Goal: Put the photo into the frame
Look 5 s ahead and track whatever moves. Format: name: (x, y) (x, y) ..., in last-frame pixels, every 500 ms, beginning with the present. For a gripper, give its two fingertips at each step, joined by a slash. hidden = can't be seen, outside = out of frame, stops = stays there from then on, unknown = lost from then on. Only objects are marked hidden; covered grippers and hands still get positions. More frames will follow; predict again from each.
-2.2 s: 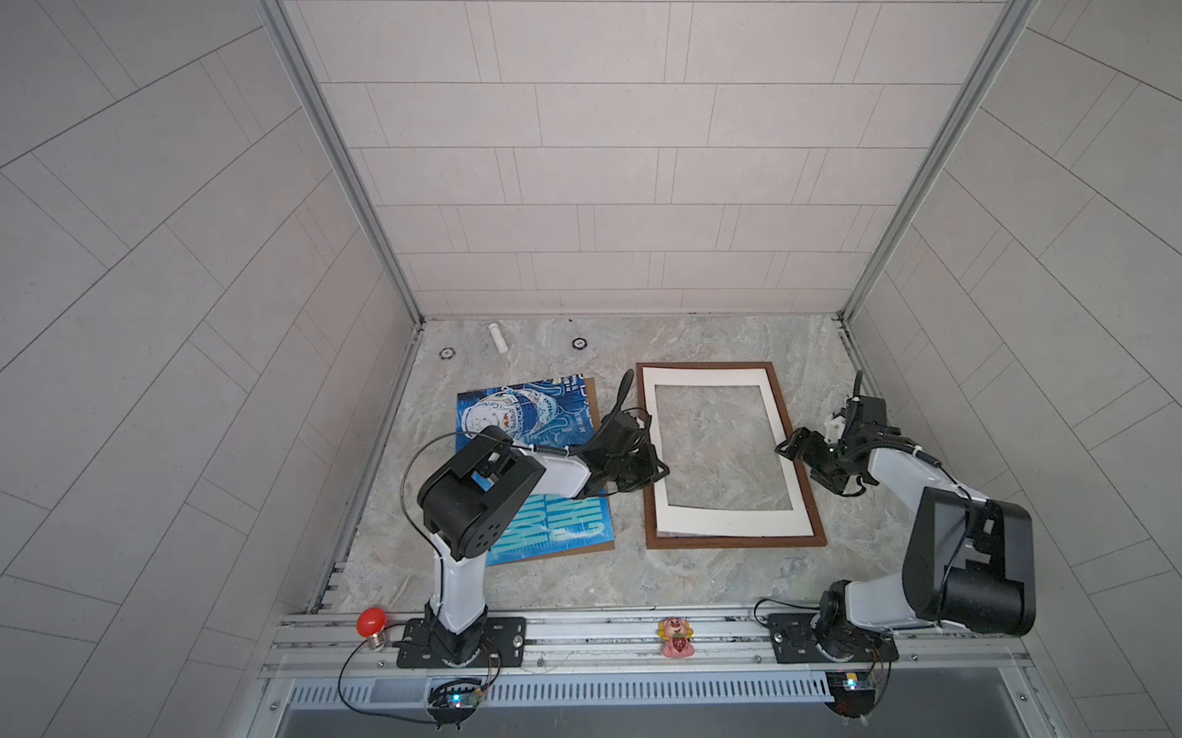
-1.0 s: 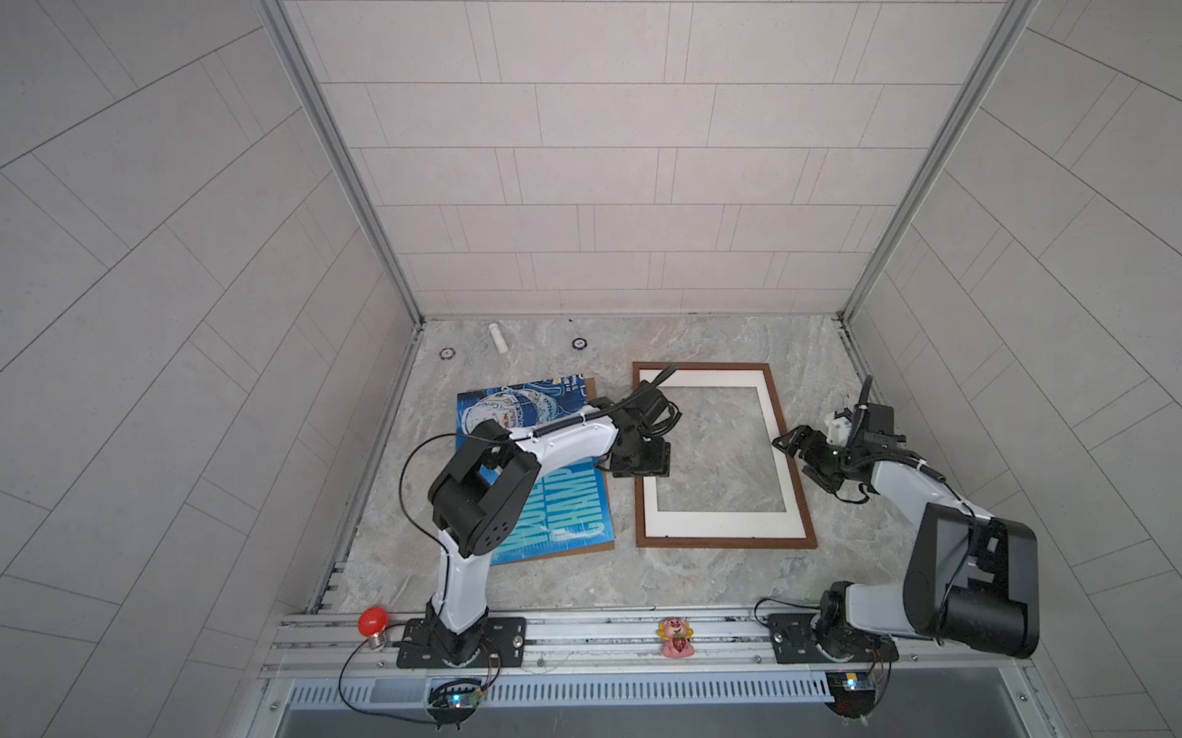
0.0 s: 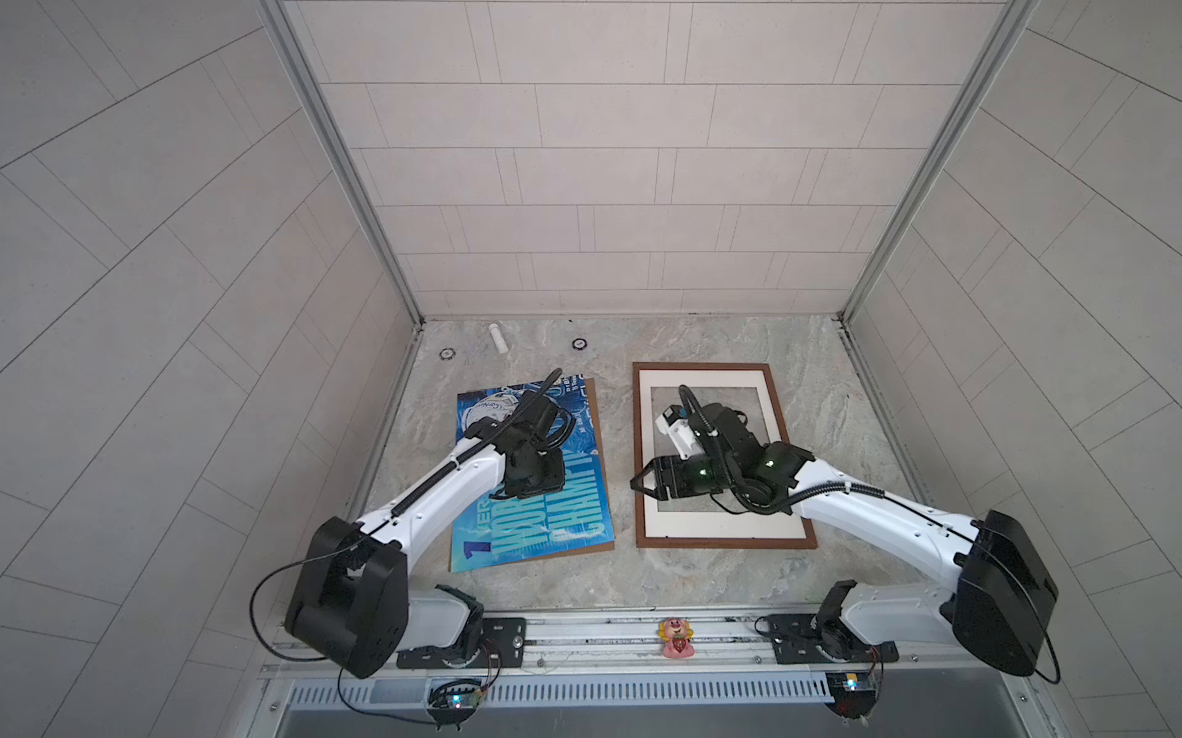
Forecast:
blue photo with white back: (526, 467) (526, 467) (526, 467) (526, 467) (526, 466) (525, 465) (524, 465) (522, 474) (519, 483) (516, 491) (515, 494)
left gripper: (558, 487)/(502, 496) (549, 510)/(488, 524) (551, 518)/(491, 534) (556, 522)/(497, 539) (561, 523)/(502, 541) (566, 520)/(506, 539) (569, 518)/(508, 537) (571, 489)/(531, 503) (573, 459)/(553, 469) (577, 437)/(569, 445) (577, 431)/(569, 440)
right gripper: (630, 482)/(635, 489) (599, 514)/(604, 521) (589, 523)/(595, 530) (585, 526)/(591, 532) (581, 525)/(588, 531) (578, 520)/(584, 525) (578, 518)/(584, 524) (584, 523)/(591, 536) (591, 528)/(599, 548) (592, 537)/(604, 561) (590, 539)/(608, 567)

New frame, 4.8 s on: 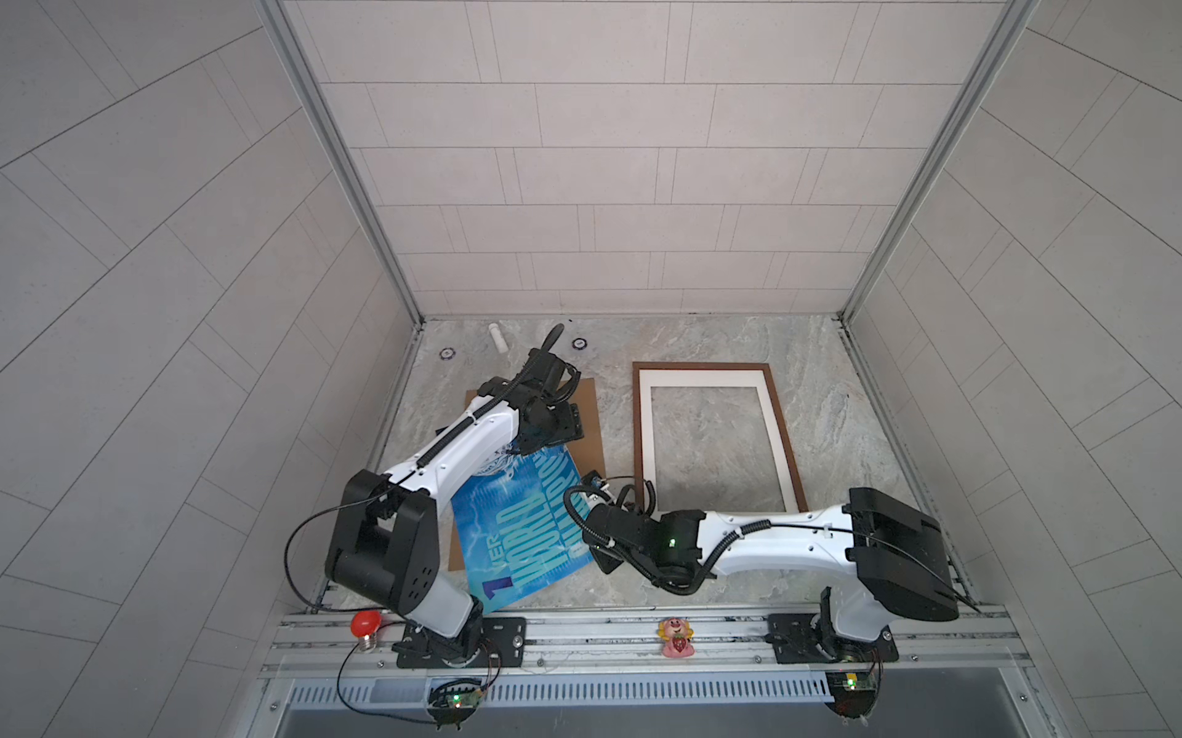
blue photo with white back: (515, 494) (514, 494) (513, 493) (602, 384) (754, 334) (722, 454) (718, 450) (715, 446) stops
left gripper: (580, 432)/(573, 441) (572, 429)/(564, 438) (563, 426)/(556, 435) (619, 362)/(615, 367) (720, 299)/(720, 303) (674, 428)/(672, 432) stops
right gripper: (589, 544)/(604, 570) (591, 530)/(613, 562) (593, 517)/(622, 553) (730, 426)/(750, 456) (803, 434)/(800, 458) (816, 443)/(826, 461) (800, 448)/(808, 461) (783, 454)/(790, 461) (780, 454)/(787, 461) stops

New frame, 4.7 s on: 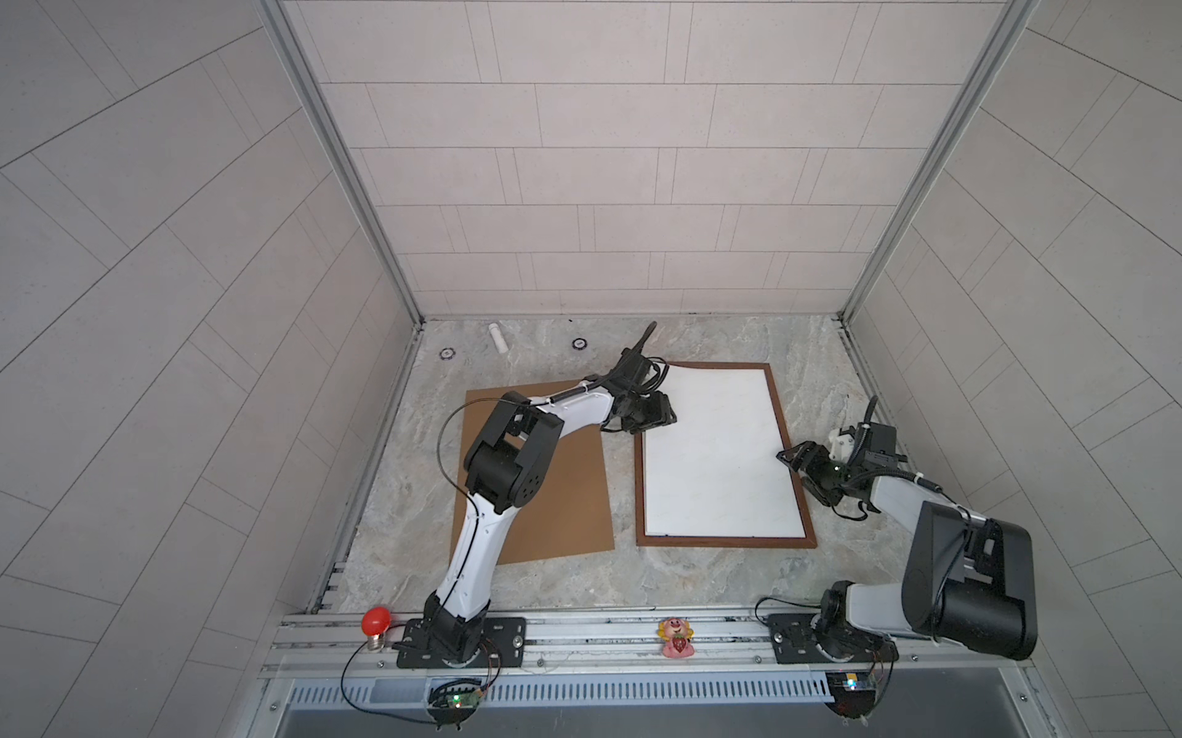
left gripper: (676, 417)/(674, 423) (667, 421)/(664, 428) (657, 425)/(654, 433) (594, 413)/(584, 420) (525, 424)/(509, 438) (483, 425)/(442, 466) (481, 438)/(434, 484) stops
right gripper: (776, 454)/(783, 461) (770, 456)/(776, 462) (764, 457)/(770, 463) (735, 441)/(742, 448) (635, 437)/(642, 445) (563, 455)/(573, 464) (562, 455)/(572, 466) (567, 459)/(578, 468) (567, 454)/(576, 462) (564, 445)/(573, 450) (563, 439)/(573, 443)

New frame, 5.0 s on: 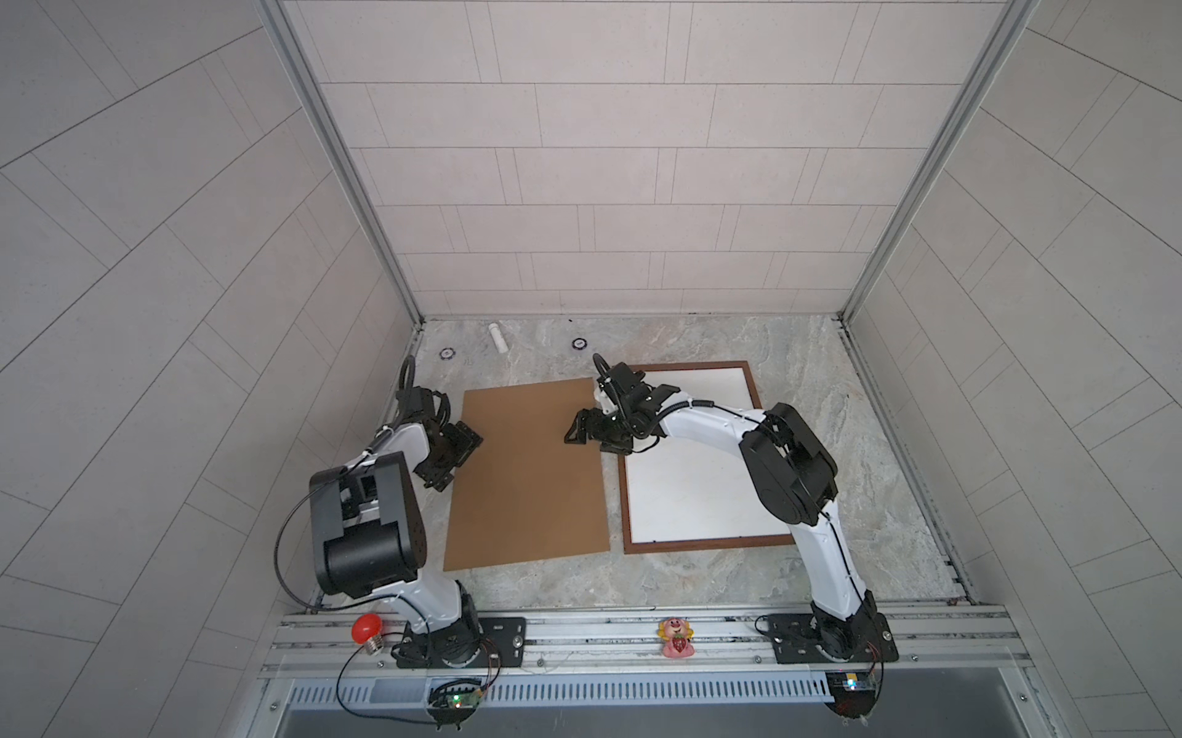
brown backing board: (526, 469) (533, 467) (561, 471) (575, 469) (575, 467) (577, 466) (580, 464) (593, 442) (608, 408) (610, 411) (608, 418)
left gripper: (482, 439)/(441, 489) (487, 448)/(447, 498) (512, 456)/(474, 506) (526, 465)/(488, 512) (534, 462)/(501, 500) (532, 457)/(502, 491) (527, 452)/(499, 485) (520, 435)/(499, 467) (518, 408)/(514, 441) (523, 393)/(518, 421) (532, 397)/(530, 410)
right gripper: (563, 439)/(573, 443) (567, 425)/(574, 431) (580, 437)/(585, 443) (603, 441)/(608, 447) (618, 432)/(622, 438) (621, 432)/(624, 437) (621, 434)/(623, 440) (638, 419)/(639, 423) (662, 390)/(664, 393) stops

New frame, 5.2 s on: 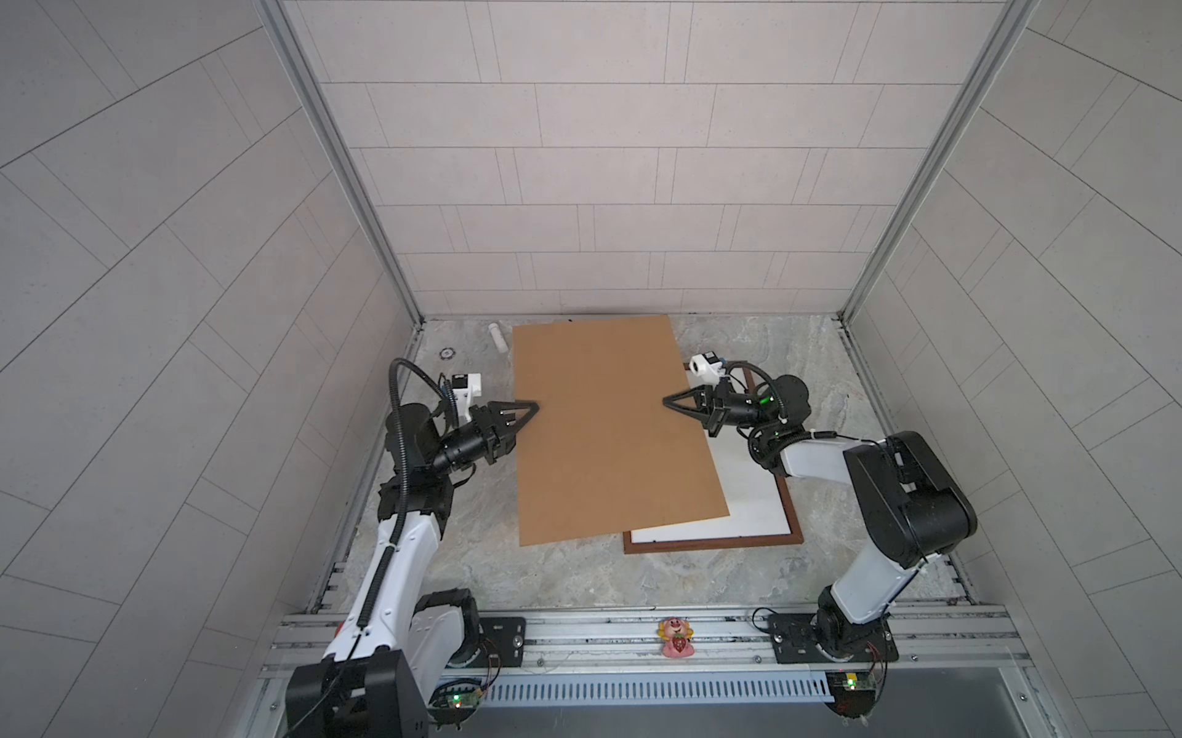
brown backing board: (606, 423) (608, 423) (603, 406) (598, 395) (633, 411) (680, 433) (692, 438) (696, 439) stops
left gripper: (537, 404)/(537, 408) (545, 410)/(545, 413) (539, 396)/(539, 399) (539, 389)/(539, 392) (581, 400)/(581, 404) (634, 416)/(634, 419) (648, 421)/(647, 425) (652, 423)/(651, 429) (654, 424)/(652, 430) (653, 431)/(651, 436) (652, 439)/(650, 445)
right gripper: (663, 399)/(665, 404) (663, 399)/(665, 402) (665, 375)/(666, 379) (693, 366)/(710, 385) (732, 394)/(749, 414) (773, 430)/(785, 447) (775, 445)/(785, 457) (768, 454)/(776, 461) stops

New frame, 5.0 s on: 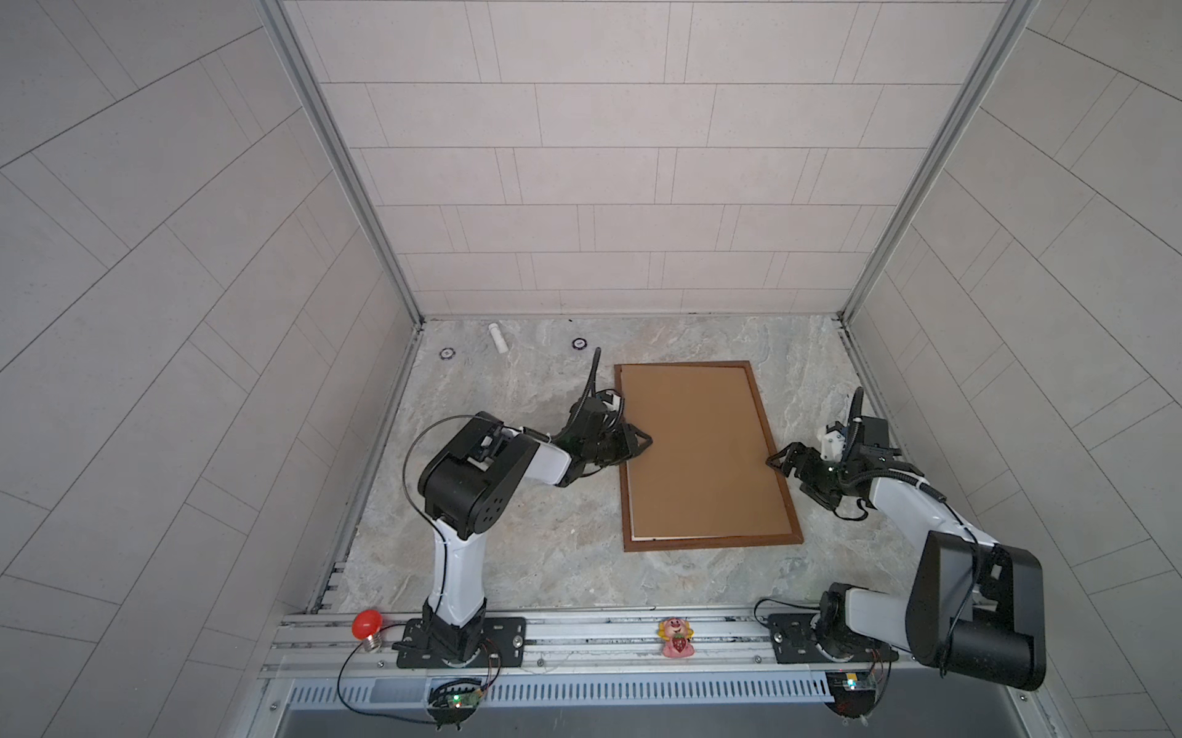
left gripper: (652, 439)/(650, 445) (652, 438)/(650, 443) (654, 432)/(652, 437) (653, 426)/(651, 432) (652, 423)/(650, 429) (645, 424)/(642, 433) (641, 424)/(637, 435) (641, 423)/(639, 434) (645, 424)/(643, 435) (643, 425)/(642, 434) (622, 441)/(620, 451)
right gripper: (766, 459)/(774, 467) (762, 464)/(771, 470) (761, 468)/(768, 473) stops

